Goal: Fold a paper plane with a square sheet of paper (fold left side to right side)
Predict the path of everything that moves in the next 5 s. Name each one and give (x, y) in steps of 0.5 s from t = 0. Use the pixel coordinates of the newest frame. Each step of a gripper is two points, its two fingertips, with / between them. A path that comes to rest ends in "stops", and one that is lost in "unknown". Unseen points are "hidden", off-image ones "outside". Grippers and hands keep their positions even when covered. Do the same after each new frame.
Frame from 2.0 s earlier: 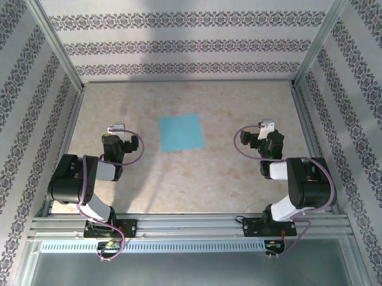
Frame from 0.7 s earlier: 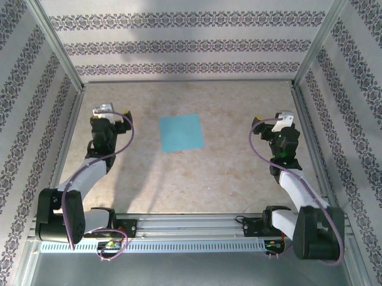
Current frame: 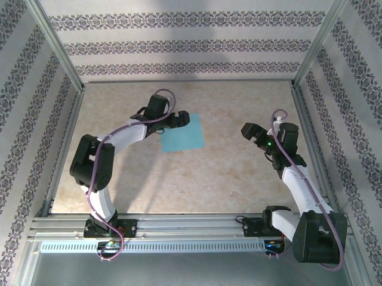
light blue square paper: (181, 132) (182, 133) (183, 136) (189, 150) (192, 155) (192, 155) (192, 155) (192, 155) (191, 154) (192, 151) (201, 140)
robot's left gripper: (169, 122)/(186, 119) (182, 129)/(195, 127) (185, 137)/(195, 135) (194, 155)/(204, 154) (193, 150)/(205, 149) (177, 160)/(180, 159) (178, 162)/(180, 161) (178, 163)/(180, 162) (178, 162)/(180, 162) (178, 161)/(182, 160) (158, 137)/(169, 134)
robot's right gripper: (244, 126)/(256, 135) (242, 128)/(254, 137) (242, 130)/(254, 138) (242, 132)/(253, 140) (228, 134)/(243, 138) (201, 139)/(217, 139) (195, 142)/(212, 140) (195, 144)/(211, 141) (190, 151)/(204, 149) (193, 150)/(198, 149) (201, 139)/(203, 139)

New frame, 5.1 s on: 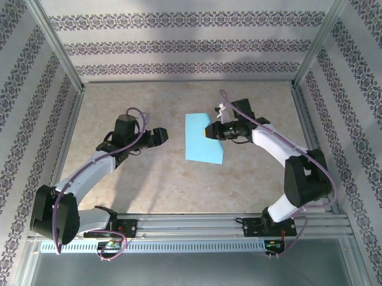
light blue square paper: (202, 138) (211, 124) (205, 128) (202, 126) (201, 130) (199, 148) (193, 159) (194, 157) (196, 157) (198, 156) (199, 156)
robot's left gripper: (156, 137)/(168, 134) (165, 124)/(174, 130) (177, 116)/(181, 126) (185, 122)/(185, 123) (185, 122)/(186, 122) (182, 144)/(183, 144) (177, 154)/(178, 154) (177, 154)/(178, 154) (181, 151)/(184, 149) (189, 150)/(196, 147) (197, 150)/(201, 149)
robot's right gripper: (204, 134)/(206, 134) (212, 123)/(212, 122) (207, 129)/(207, 128) (208, 126)/(207, 125) (213, 121)/(217, 117) (216, 132)/(223, 134) (215, 147)/(215, 147) (212, 157)/(212, 157) stops

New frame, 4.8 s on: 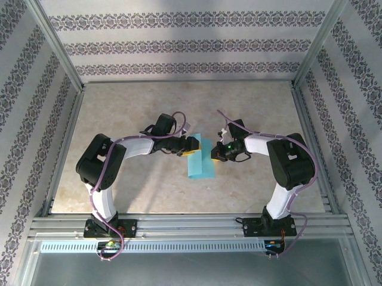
robot's left gripper: (194, 152)/(201, 149) (198, 151)/(198, 151) (198, 152)/(199, 152) (198, 152)/(199, 152) (198, 152)/(198, 152) (189, 146)/(195, 145) (188, 156)/(197, 155) stops
robot's right gripper: (211, 158)/(211, 158) (210, 157)/(211, 157) (208, 147)/(215, 150) (203, 148)/(207, 152) (200, 150)/(201, 151) (203, 154)/(204, 154) (207, 154)/(207, 154) (209, 155)/(209, 155) (211, 150)/(217, 152) (220, 147)/(226, 150) (220, 147)/(226, 150)

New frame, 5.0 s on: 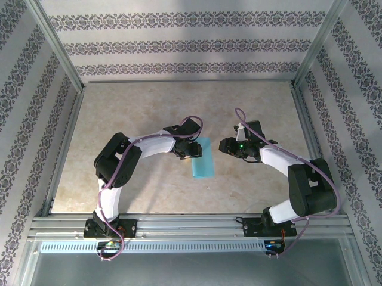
robot's left gripper: (190, 157)/(199, 156) (190, 157)/(199, 156) (190, 157)/(199, 156) (190, 157)/(199, 156) (190, 157)/(199, 156) (190, 157)/(199, 156) (190, 157)/(199, 156) (190, 157)/(200, 156) (189, 148)/(196, 147) (201, 154)/(202, 154) (198, 157)/(198, 157)
robot's right gripper: (220, 147)/(226, 150) (219, 147)/(226, 150) (218, 149)/(225, 151) (213, 155)/(216, 157) (208, 157)/(208, 157) stops

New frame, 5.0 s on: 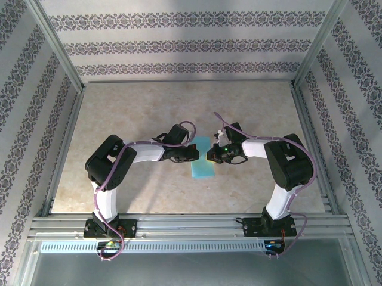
robot's left gripper: (198, 157)/(198, 157) (196, 158)/(196, 158) (188, 157)/(188, 157) (192, 153)/(192, 153) (198, 159)/(199, 159) (198, 159)/(198, 159) (198, 159)/(199, 159) (199, 159)/(199, 159) (198, 160)/(199, 160) (194, 167)/(194, 167) (195, 163)/(196, 163)
robot's right gripper: (207, 160)/(207, 160) (207, 159)/(207, 159) (207, 159)/(207, 159) (207, 159)/(207, 159) (207, 159)/(207, 159) (207, 159)/(207, 159) (203, 149)/(203, 149) stops

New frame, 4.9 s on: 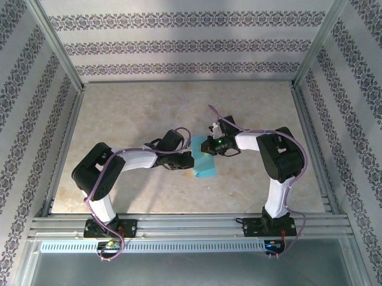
robot's left gripper: (193, 166)/(194, 166) (200, 165)/(200, 165) (197, 172)/(197, 172) (194, 178)/(194, 178) (191, 176)/(191, 176) (198, 159)/(198, 159) (197, 162)/(197, 162) (199, 163)/(199, 163) (199, 163)/(199, 163) (199, 163)/(200, 163) (199, 157)/(199, 157)
robot's right gripper: (201, 151)/(201, 151) (201, 151)/(201, 151) (201, 151)/(201, 152) (201, 152)/(201, 152) (201, 152)/(201, 152) (201, 152)/(201, 152) (201, 152)/(201, 152) (202, 145)/(203, 146) (204, 164)/(204, 164) (204, 168)/(204, 168) (204, 168)/(204, 168)

